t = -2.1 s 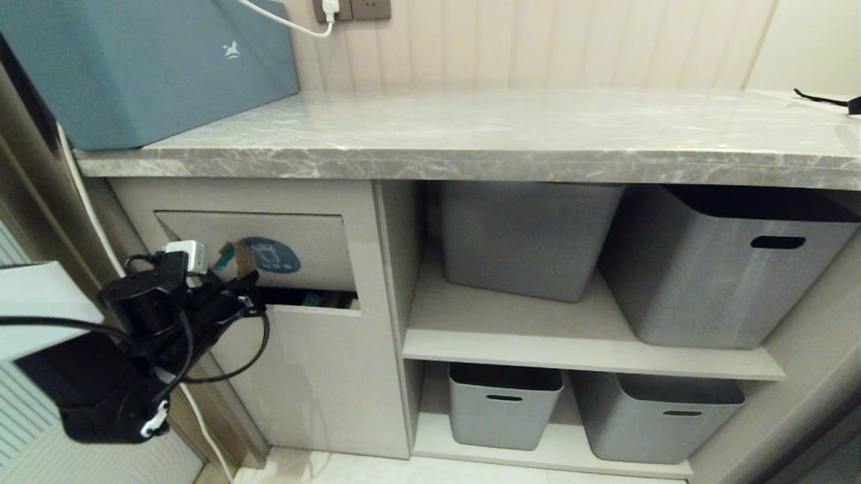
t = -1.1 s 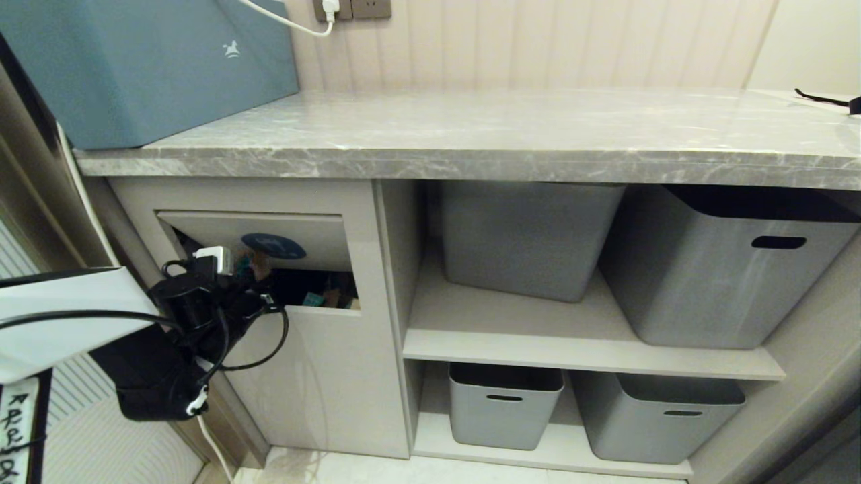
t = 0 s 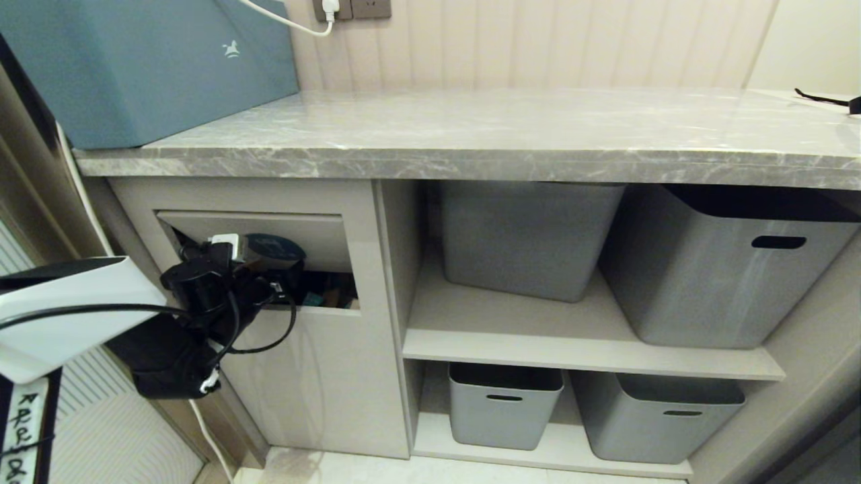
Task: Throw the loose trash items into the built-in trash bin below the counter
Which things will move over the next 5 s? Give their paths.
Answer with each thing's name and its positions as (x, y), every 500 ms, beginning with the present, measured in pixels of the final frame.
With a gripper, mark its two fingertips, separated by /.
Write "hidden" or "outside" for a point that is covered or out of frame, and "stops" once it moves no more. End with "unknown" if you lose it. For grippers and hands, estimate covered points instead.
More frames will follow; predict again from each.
brown and teal wrapper: (256, 270) hidden hidden hidden hidden hidden (294, 271) (295, 278) (291, 276) stops
bin flap with blue sticker: (261, 242) (262, 233) (262, 223) stops
robot's left gripper: (259, 264)/(303, 262) (258, 268)/(302, 256) (272, 254)/(303, 229) (270, 254)/(286, 217) (274, 256)/(282, 216) (279, 254)/(269, 210) (288, 258)/(277, 214) (287, 271)/(297, 232) (275, 267)/(269, 222) stops

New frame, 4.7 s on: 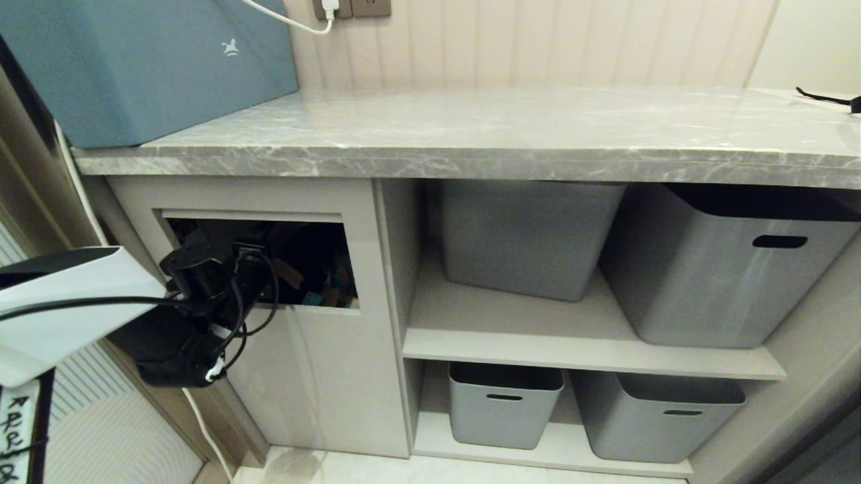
brown and teal wrapper: (287, 273) (287, 278) (288, 282) (286, 286) (282, 290) hidden hidden hidden hidden hidden hidden
bin flap with blue sticker: (261, 218) (262, 222) (262, 227) (262, 232) (262, 240) (261, 245) (261, 250) (261, 256) stops
robot's left gripper: (275, 263)/(272, 218) (272, 268)/(268, 223) (275, 275)/(261, 230) (275, 281)/(259, 236) (273, 291)/(256, 245) (267, 293)/(248, 246) (255, 290)/(236, 239) (227, 342)/(213, 285) (181, 320)/(182, 286) (197, 306)/(197, 305) (106, 461)/(108, 461)

